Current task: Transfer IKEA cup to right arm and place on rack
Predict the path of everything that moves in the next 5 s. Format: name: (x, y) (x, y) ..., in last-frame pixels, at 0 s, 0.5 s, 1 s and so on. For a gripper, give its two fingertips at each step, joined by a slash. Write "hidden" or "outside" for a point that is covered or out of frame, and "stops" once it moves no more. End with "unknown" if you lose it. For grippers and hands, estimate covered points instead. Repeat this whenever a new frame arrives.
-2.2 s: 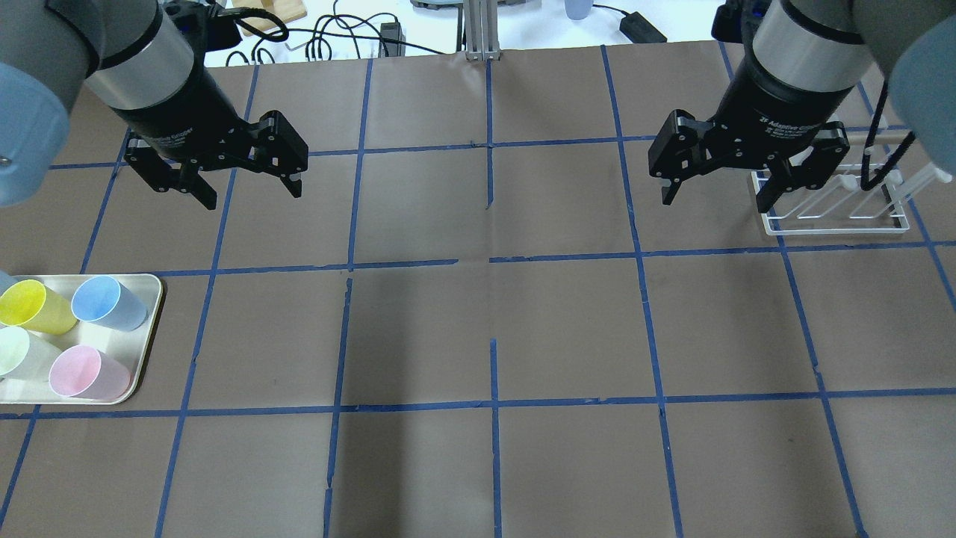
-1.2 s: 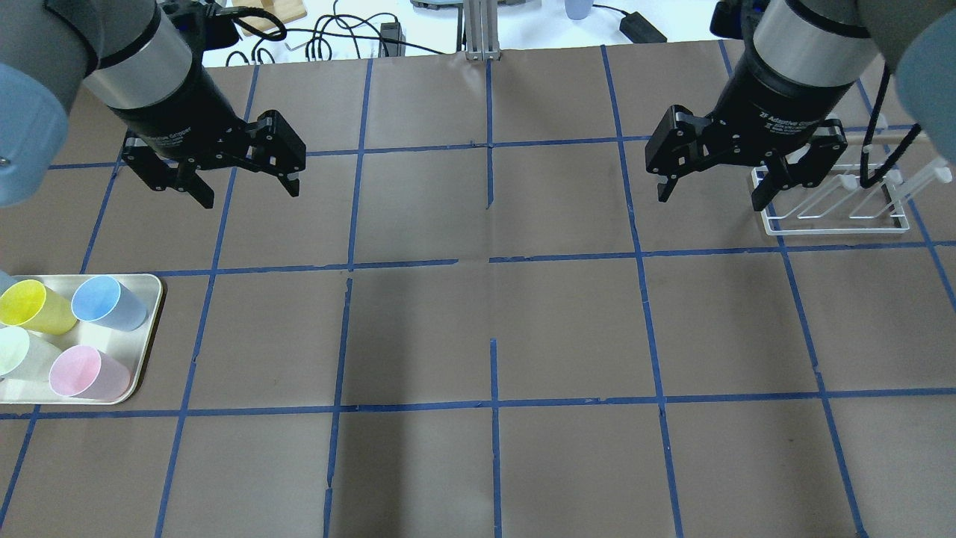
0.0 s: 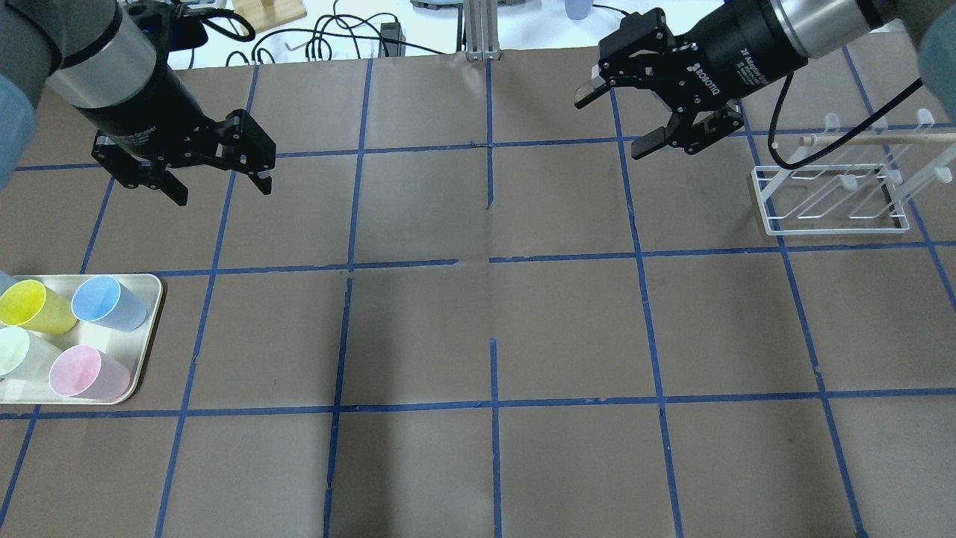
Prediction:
light blue cup: (109, 303) (109, 303) (109, 303) (109, 303) (109, 303) (109, 303) (109, 303) (109, 302) (112, 292) (123, 253) (183, 198)
robot's left gripper: (188, 199)/(265, 188) (113, 194)/(185, 189) (43, 220)/(108, 219) (48, 255)/(105, 256) (41, 276)/(93, 275) (51, 288)/(99, 286) (68, 295)/(101, 293) (84, 297)/(92, 296) (87, 287)/(88, 287) (82, 258)/(83, 258) (148, 217)/(149, 216)
robot's right gripper: (578, 105)/(630, 152) (551, 82)/(585, 141) (535, 50)/(552, 122) (477, 73)/(499, 143) (460, 62)/(475, 136) stops

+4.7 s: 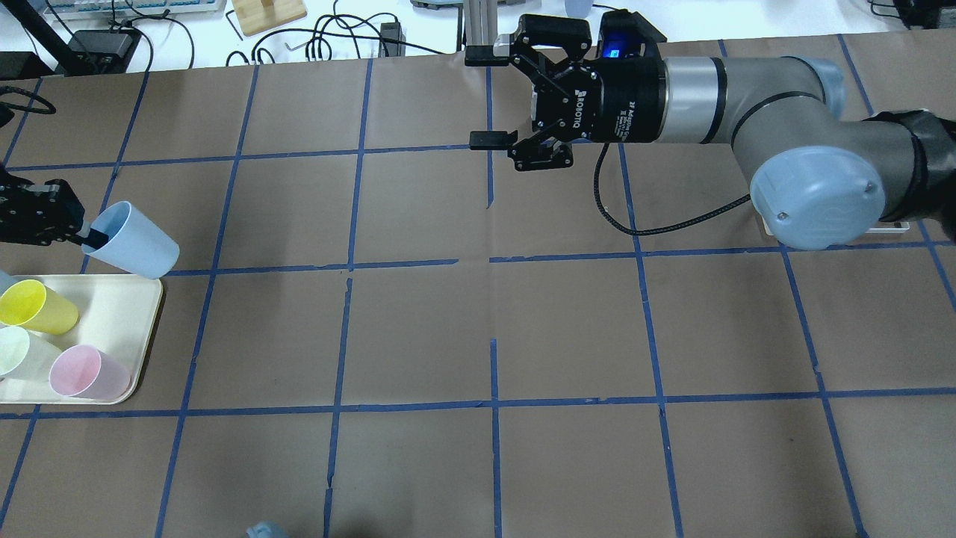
light blue cup: (131, 241) (210, 175) (267, 148) (321, 125) (372, 107) (387, 108) (397, 107) (401, 106) (402, 105) (404, 103) (405, 97)
robot's left gripper: (100, 247)/(101, 246) (180, 194)/(180, 193) (266, 146)/(266, 145) (326, 138)/(326, 137) (354, 134)/(354, 133) (371, 136)/(371, 134) (377, 134)/(377, 133) (384, 133)/(384, 132) (386, 133)/(386, 132) (386, 132)/(386, 131) (385, 125)/(385, 123)
robot's right gripper: (466, 61)/(471, 138) (462, 60)/(466, 139) (459, 62)/(463, 142) (457, 61)/(462, 140) (455, 54)/(459, 137) (442, 42)/(442, 131) (436, 45)/(438, 134) stops

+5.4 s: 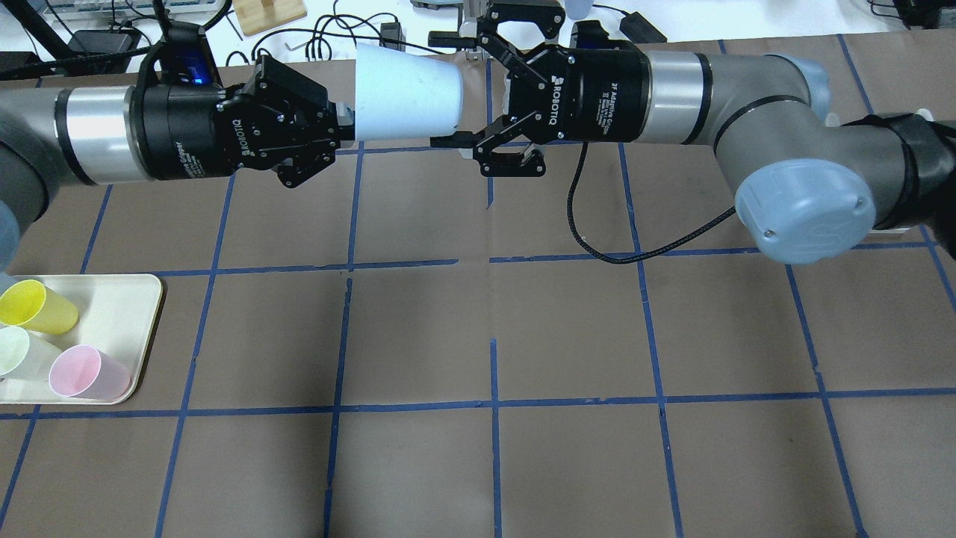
light blue cup: (406, 93) (405, 91) (404, 90) (414, 83) (434, 71) (494, 86) (579, 120) (670, 152) (795, 167) (848, 158) (858, 156)
robot's left gripper: (386, 123)/(386, 122) (386, 124)/(386, 122) (383, 145)/(382, 104) (366, 167)/(368, 89) (284, 194)/(320, 129) (202, 227)/(265, 191) (231, 168)/(300, 147) (244, 179)/(316, 162) (235, 174)/(309, 157) stops
robot's right gripper: (430, 45)/(432, 135) (425, 55)/(427, 129) (424, 55)/(426, 125) (431, 47)/(432, 118) (454, 33)/(453, 104) (499, 64)/(507, 126) (578, 106)/(602, 151) (663, 128)/(703, 152) (777, 148)/(828, 151) (832, 140)/(884, 140) (843, 141)/(894, 139)

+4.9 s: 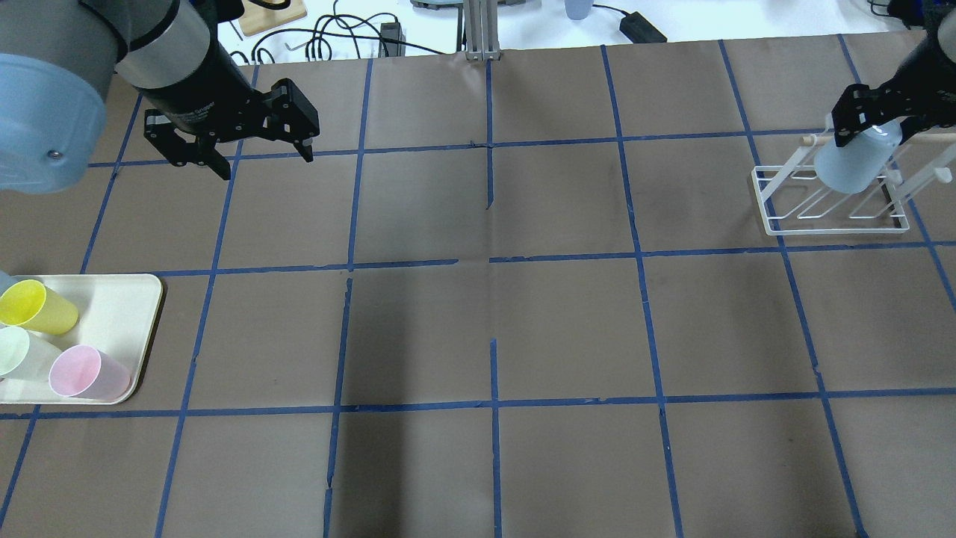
light blue cup: (857, 155) (862, 164) (857, 167) (852, 169) (845, 178) (839, 185) (833, 193) stops
robot's right gripper: (842, 140)/(893, 139) (849, 148)/(898, 146) (846, 148)/(894, 147) (839, 153)/(886, 152) (832, 161)/(877, 160) (826, 169)/(870, 169) (819, 175)/(868, 175) (830, 168)/(896, 166) (834, 163)/(908, 163) (791, 182)/(872, 188) (702, 197)/(784, 204)

